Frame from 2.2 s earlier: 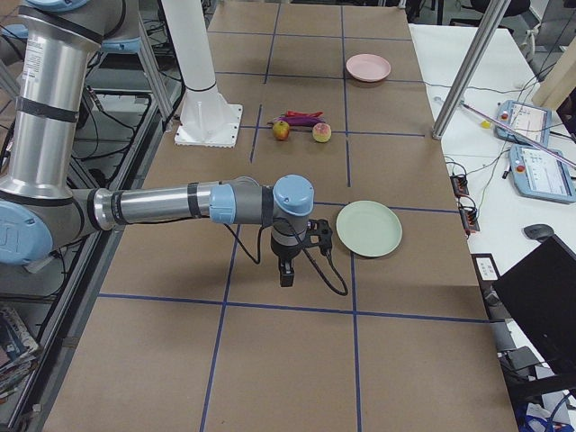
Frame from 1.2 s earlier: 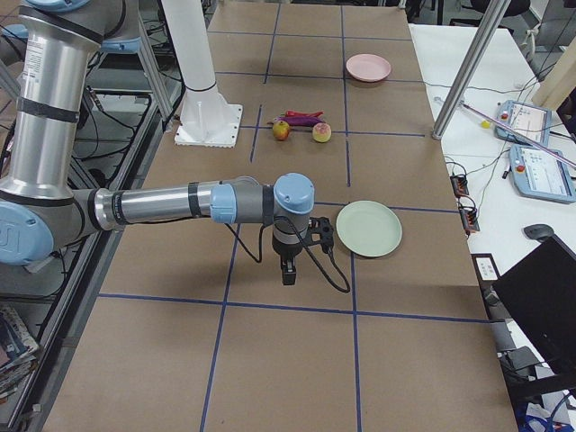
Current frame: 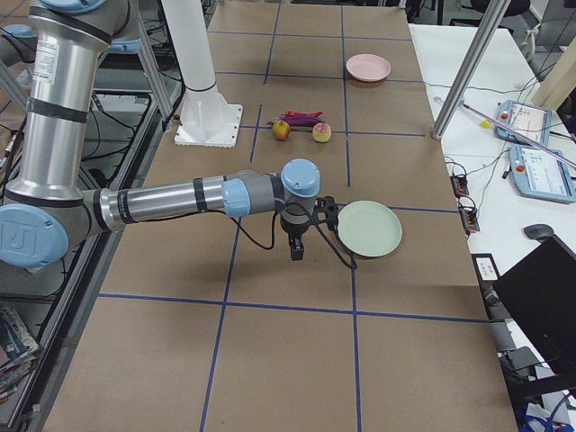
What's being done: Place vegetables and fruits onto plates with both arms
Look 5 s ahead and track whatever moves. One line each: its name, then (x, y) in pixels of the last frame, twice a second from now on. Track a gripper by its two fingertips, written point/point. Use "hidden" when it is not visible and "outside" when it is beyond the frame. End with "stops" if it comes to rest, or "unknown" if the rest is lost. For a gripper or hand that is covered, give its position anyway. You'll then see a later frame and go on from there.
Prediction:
red-yellow pomegranate: (281, 131) (281, 131) (281, 131) (281, 131) (282, 130) (285, 128) (310, 150) (334, 187) (354, 227) (372, 242) (378, 243)
robot's left gripper: outside outside outside outside outside outside/(316, 1) (319, 17)/(316, 20) (320, 46)/(318, 49) (306, 84)/(301, 90) (286, 103)/(280, 113) (279, 113)/(274, 123)
robot's right gripper: (290, 228)/(295, 256) (306, 170)/(305, 193) (299, 122)/(292, 140) (296, 116)/(288, 130) (289, 124)/(281, 137) (289, 126)/(282, 136) (315, 140)/(309, 152) (349, 190)/(348, 203) (366, 223)/(368, 238) (365, 218)/(367, 237) (364, 210)/(366, 230)

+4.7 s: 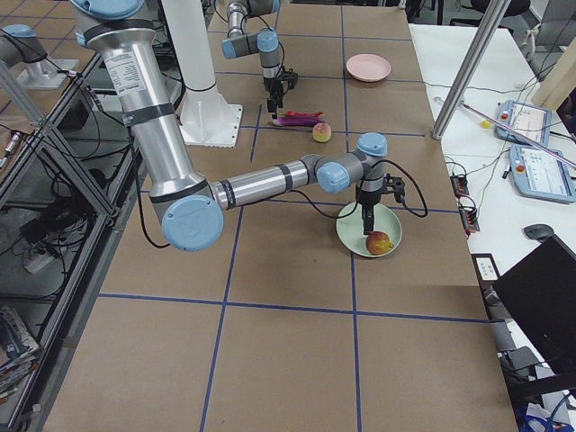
yellow-pink peach: (321, 132) (321, 132) (321, 132) (321, 132) (321, 132) (321, 132) (321, 132) (322, 132) (324, 131) (335, 160) (346, 190)
purple eggplant: (299, 121) (299, 121) (306, 116) (328, 99) (350, 81) (373, 60) (382, 58) (387, 59) (384, 64) stops
robot's left gripper: (280, 108)/(275, 118) (281, 115)/(276, 125) (285, 118)/(282, 124) (302, 109)/(301, 112) (333, 82)/(334, 84) (355, 65)/(355, 69) (367, 64)/(367, 68) (371, 61)/(371, 64) (368, 63)/(368, 70) (356, 59)/(355, 68) (341, 83)/(342, 90)
robot's right gripper: (364, 214)/(366, 234) (362, 201)/(363, 221) (352, 178)/(351, 197) (337, 149)/(332, 168) (323, 126)/(315, 142) (320, 115)/(310, 130) (323, 122)/(312, 136) (326, 125)/(316, 139) (326, 126)/(318, 137) (334, 138)/(327, 151) (346, 183)/(341, 196)

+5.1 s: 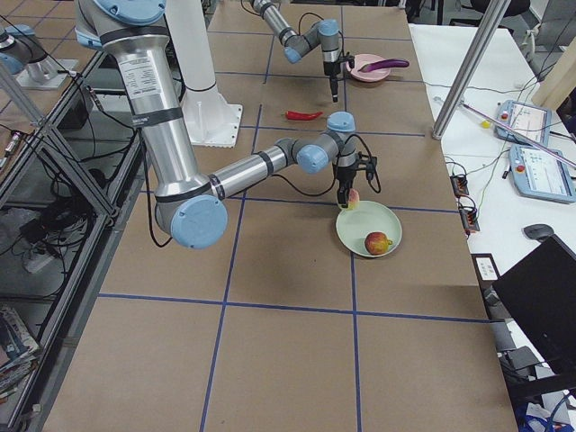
yellow-pink peach: (349, 199) (351, 207) (353, 216) (355, 222) stops
red chili pepper: (303, 114) (303, 114) (303, 114) (303, 114) (306, 112) (333, 90) (360, 67) (371, 64) (371, 72) stops
robot's left gripper: (335, 94)/(335, 101) (320, 105)/(320, 115) (304, 107)/(303, 119) (297, 111)/(295, 121) (298, 112)/(297, 115) (341, 79)/(342, 82) (360, 63)/(361, 67) (365, 52)/(365, 61) (355, 41)/(355, 50) (343, 12)/(338, 19) outside
robot's right gripper: (349, 193)/(345, 207) (357, 209)/(354, 224) (356, 199)/(352, 218) (352, 181)/(348, 202) (322, 172)/(316, 195) (308, 173)/(301, 196) (308, 171)/(300, 195) (308, 170)/(299, 193) (303, 175)/(294, 198) (299, 195)/(290, 221) (288, 228)/(284, 257)

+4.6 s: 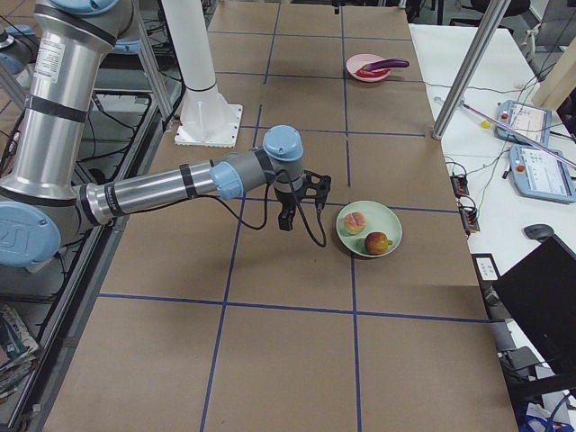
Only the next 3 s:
robot's left gripper: (342, 6)/(336, 14) outside outside outside outside stops
robot's right gripper: (297, 201)/(289, 227) (285, 232)/(282, 262) (277, 242)/(276, 272) stops

